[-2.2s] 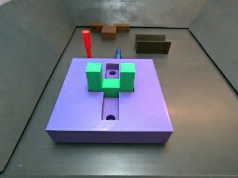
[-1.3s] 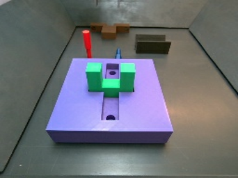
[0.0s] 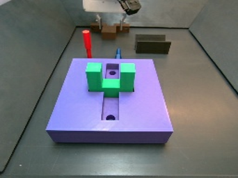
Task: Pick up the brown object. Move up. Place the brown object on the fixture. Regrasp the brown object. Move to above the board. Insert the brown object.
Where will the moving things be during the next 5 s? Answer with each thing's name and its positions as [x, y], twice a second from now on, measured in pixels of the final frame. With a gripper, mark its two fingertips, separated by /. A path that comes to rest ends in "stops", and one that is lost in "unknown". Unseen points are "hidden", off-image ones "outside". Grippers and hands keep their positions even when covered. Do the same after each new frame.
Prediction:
brown T-shaped block: [109, 30] [109, 30] [109, 30] [110, 30] [110, 30] [110, 30] [110, 23] [113, 16] [120, 14] [129, 13] [137, 12]
gripper: [120, 29]/[101, 28] [119, 32]/[100, 31] [118, 37]/[100, 35] [113, 37]/[105, 36] [114, 37]/[105, 37] [114, 37]/[105, 36] [114, 30]/[105, 30] [115, 22]/[107, 22] [125, 18]/[116, 18] [133, 10]/[123, 11] [143, 11]/[132, 12]

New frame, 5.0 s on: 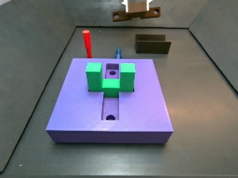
brown T-shaped block: [137, 12] [144, 15] [150, 19] [157, 23] [155, 29] [153, 34] [152, 37] [151, 37] stops
gripper: [143, 11]/[132, 12] [153, 13]/[141, 14] [159, 15]/[147, 16] [165, 20]/[153, 22] [163, 29]/[151, 30] [160, 35]/[149, 36] [159, 37]/[148, 38] [166, 34]/[142, 37] [177, 12]/[149, 17] [190, 5]/[161, 8] [196, 5]/[166, 5]

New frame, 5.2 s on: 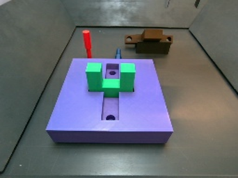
gripper: [196, 5]/[167, 5] [191, 8]/[163, 7] [179, 13]/[152, 12] [171, 19]/[145, 19] [165, 26]/[140, 27] [165, 30]/[140, 31] [161, 36]/[138, 37] [160, 37]/[137, 38] [160, 38]/[137, 39] [155, 36]/[141, 37] [153, 35]/[143, 36]

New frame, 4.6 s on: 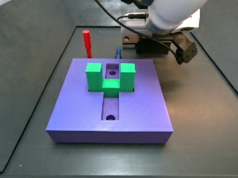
brown T-shaped block: [148, 38] [148, 37] [146, 37] [146, 36] hidden hidden hidden hidden hidden [122, 0] [122, 5]
gripper: [153, 36]/[143, 37] [153, 34]/[143, 35] [152, 34]/[142, 35] [152, 34]/[141, 35] outside outside outside outside outside outside outside

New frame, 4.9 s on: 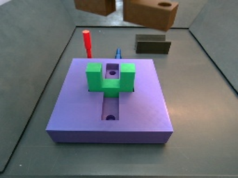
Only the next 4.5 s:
brown T-shaped block: [122, 3] [123, 14] [122, 26] [118, 41] [115, 50] [111, 58] [109, 66] [108, 74] [111, 80] [113, 86]
gripper: outside outside outside [119, 15]/[118, 8] [116, 32]/[118, 24] [113, 40]/[114, 31] [110, 48]/[111, 39] [110, 59]/[111, 50] [113, 68]/[114, 58] [115, 71]/[115, 60]

